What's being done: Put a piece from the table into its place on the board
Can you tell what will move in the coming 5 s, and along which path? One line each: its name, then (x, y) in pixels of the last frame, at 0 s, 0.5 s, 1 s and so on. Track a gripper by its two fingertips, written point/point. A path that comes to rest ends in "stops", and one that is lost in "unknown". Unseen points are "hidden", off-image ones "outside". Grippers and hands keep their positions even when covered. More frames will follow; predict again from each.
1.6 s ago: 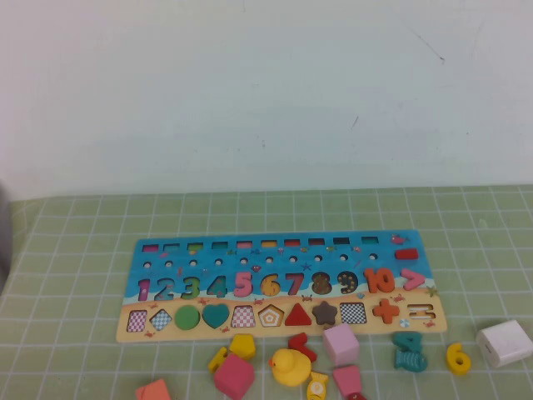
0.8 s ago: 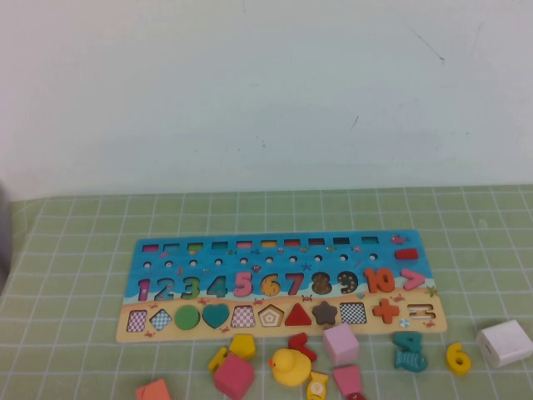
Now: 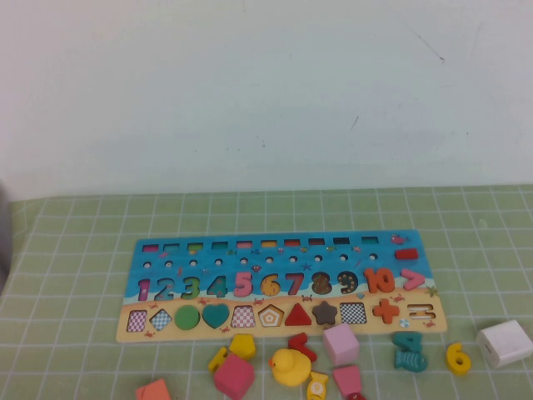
yellow number 6 piece: (458, 358) (458, 358) (458, 358) (458, 358) (458, 358) (458, 358) (458, 358) (458, 359) (460, 361) (462, 365) (418, 345)
black robot gripper: outside outside outside outside outside (472, 338)/(489, 349) (436, 359)/(466, 360) (439, 372)/(475, 360) (446, 376)/(479, 364) (451, 380)/(478, 370) (408, 359)/(431, 347)

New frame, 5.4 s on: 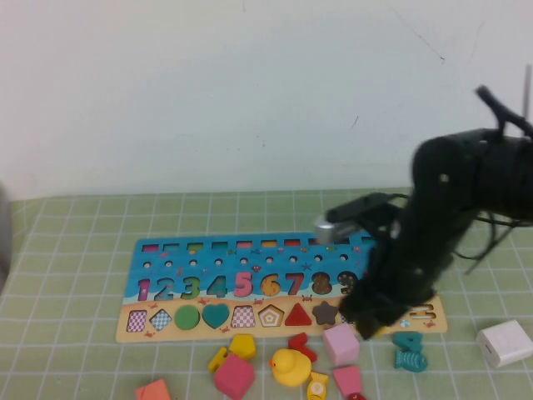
yellow number 6 piece: (373, 323) (251, 282) hidden (272, 283) stops
black robot gripper: (365, 337)/(386, 324) (245, 298)/(257, 281) (224, 279)/(235, 264) (253, 292)/(271, 281) (261, 292)/(285, 283) (255, 283)/(286, 275) (240, 216)/(266, 216) (222, 135)/(242, 143) (303, 119)/(335, 120) (446, 281)/(456, 297) outside

